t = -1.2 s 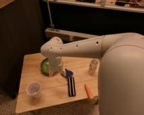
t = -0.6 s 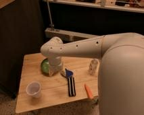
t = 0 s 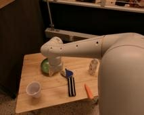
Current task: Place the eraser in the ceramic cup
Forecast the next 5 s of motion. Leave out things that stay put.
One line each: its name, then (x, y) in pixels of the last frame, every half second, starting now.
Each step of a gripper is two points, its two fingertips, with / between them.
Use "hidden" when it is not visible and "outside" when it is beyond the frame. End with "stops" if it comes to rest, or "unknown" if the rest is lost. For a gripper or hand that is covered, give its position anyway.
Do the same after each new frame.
robot's right gripper: (51, 75)/(65, 74) (50, 75)/(65, 74) (50, 75)/(65, 74) (51, 75)/(65, 74) (62, 73)/(76, 72) (65, 73)/(79, 72) (65, 77)/(78, 77) (65, 81)/(77, 80) stops

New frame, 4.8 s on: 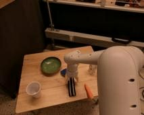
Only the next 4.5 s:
black eraser with white stripes: (72, 87) (71, 87) (71, 87) (62, 82) (52, 76) (41, 70) (34, 73) (32, 76) (31, 79) (30, 82)
small blue object: (67, 73) (67, 73) (66, 73) (65, 73) (64, 72) (62, 71) (62, 71) hidden hidden hidden
robot's right gripper: (65, 82)/(76, 80) (65, 83)/(77, 81) (68, 82)/(72, 82) (64, 78)/(65, 78) (49, 68)/(50, 68) (40, 64)/(41, 63) (33, 66)/(34, 66) (29, 70)/(30, 69) (28, 74)/(29, 73) (27, 76)/(29, 74)

